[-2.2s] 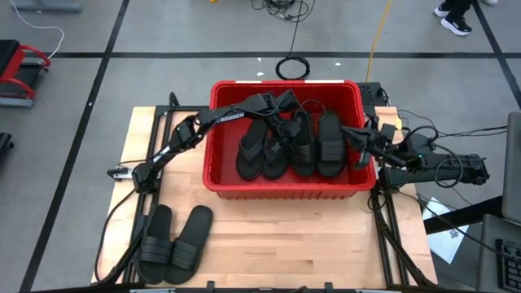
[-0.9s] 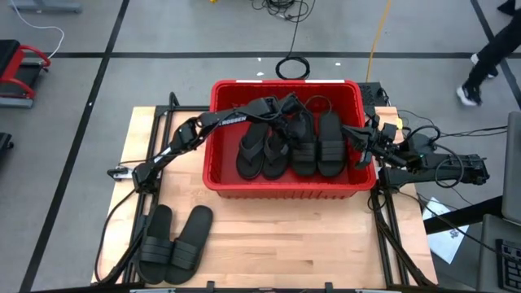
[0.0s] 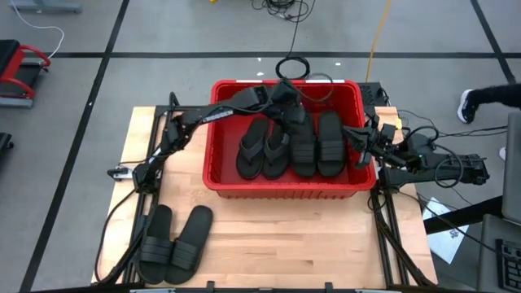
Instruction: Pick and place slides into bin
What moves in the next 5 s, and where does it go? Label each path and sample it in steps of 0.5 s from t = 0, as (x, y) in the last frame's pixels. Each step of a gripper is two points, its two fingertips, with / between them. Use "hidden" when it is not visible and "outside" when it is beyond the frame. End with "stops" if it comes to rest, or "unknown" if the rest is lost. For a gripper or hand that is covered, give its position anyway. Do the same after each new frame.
robot's left gripper: (304, 126)/(301, 134) (271, 103)/(271, 104) (248, 166)/(248, 166) (217, 166)/(217, 166) (213, 175)/(213, 175) (195, 223)/(195, 223) (188, 231)/(186, 236) (189, 243)/(183, 255) (189, 244)/(185, 253) (187, 250)/(184, 254) (193, 256)/(193, 256)
robot's right gripper: (342, 127)/(342, 127) (340, 135)/(340, 135) (338, 145)/(338, 145) (330, 147)/(330, 147) (335, 162)/(335, 162) (342, 160)/(342, 160) stops

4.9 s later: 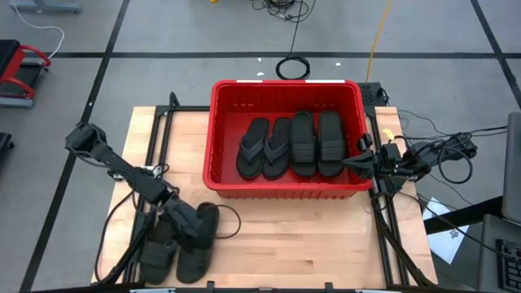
black slide sandal: (198, 243) (198, 231) (198, 220) (220, 181) (225, 155) (219, 149) (238, 143) (257, 137) (272, 133) (274, 135) (275, 137)
robot's left gripper: (191, 254)/(191, 255) (195, 261)/(195, 261) (186, 237)/(186, 237) (217, 171)/(217, 171) (209, 173)/(209, 173) (213, 148)/(213, 148) (229, 151)/(229, 151) (258, 130)/(258, 130) (267, 140)/(267, 140) (269, 144)/(269, 144) (276, 141)/(275, 143)
robot's right gripper: (344, 161)/(344, 161) (343, 160)/(343, 160) (343, 160)/(343, 160) (343, 160)/(343, 160) (343, 160)/(343, 160) (343, 151)/(343, 151) stops

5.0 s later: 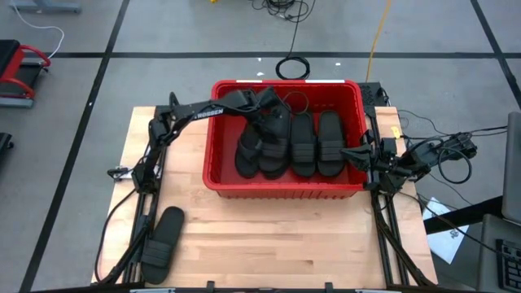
robot's left gripper: (276, 141)/(275, 143) (278, 138)/(276, 145) (279, 134)/(276, 145) (271, 106)/(268, 123) (223, 141)/(222, 143) (233, 176)/(233, 176) (180, 224)/(180, 224) (156, 235)/(156, 235) (167, 235)/(163, 241) (162, 243)/(155, 253) (158, 250)/(154, 256)

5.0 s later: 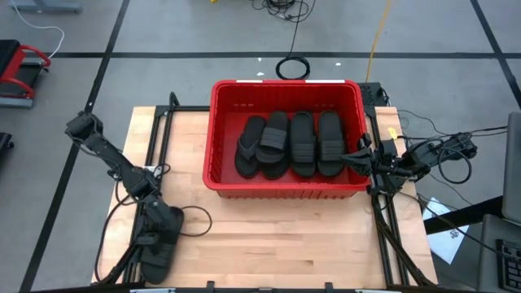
black slide sandal: (162, 245) (167, 254) (178, 219) (189, 184) (190, 159) (184, 146) (208, 129) (233, 125) (237, 128) (242, 136) (243, 141)
robot's left gripper: (158, 250)/(154, 256) (160, 261)/(160, 261) (179, 256)/(179, 256) (193, 209)/(193, 209) (183, 180)/(183, 180) (177, 164)/(177, 164) (207, 141)/(207, 142) (229, 145)/(229, 145) (230, 139)/(230, 139) (236, 146)/(236, 146) (239, 150)/(239, 150)

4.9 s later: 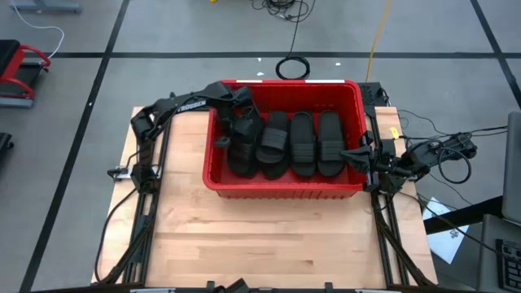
robot's left gripper: (238, 149)/(238, 149) (240, 153)/(240, 153) (242, 153)/(242, 154) (245, 147)/(244, 149) (247, 139)/(245, 148) (250, 130)/(246, 141) (255, 146)/(255, 147) (244, 152)/(244, 152) (228, 145)/(228, 145) (215, 161)/(215, 161) (196, 150)/(196, 150)
robot's right gripper: (341, 153)/(341, 153) (341, 153)/(341, 153) (341, 153)/(341, 153) (341, 153)/(341, 153) (341, 153)/(341, 153) (341, 153)/(341, 153) (339, 150)/(339, 150) (348, 144)/(348, 144) (349, 153)/(349, 153) (348, 152)/(348, 152) (353, 146)/(353, 146)

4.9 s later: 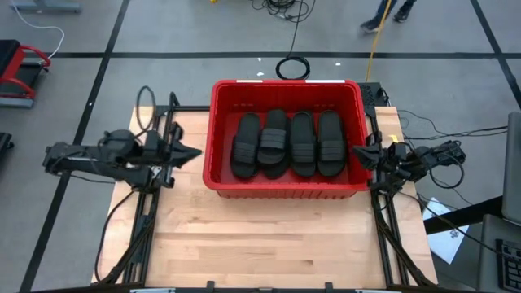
robot's left gripper: (201, 153)/(201, 153) (190, 149)/(190, 149) (187, 148)/(187, 148) (183, 159)/(183, 159) (187, 163)/(187, 163) (187, 163)/(187, 163) (189, 166)/(189, 166) stops
robot's right gripper: (353, 147)/(353, 147) (351, 156)/(351, 156) stops

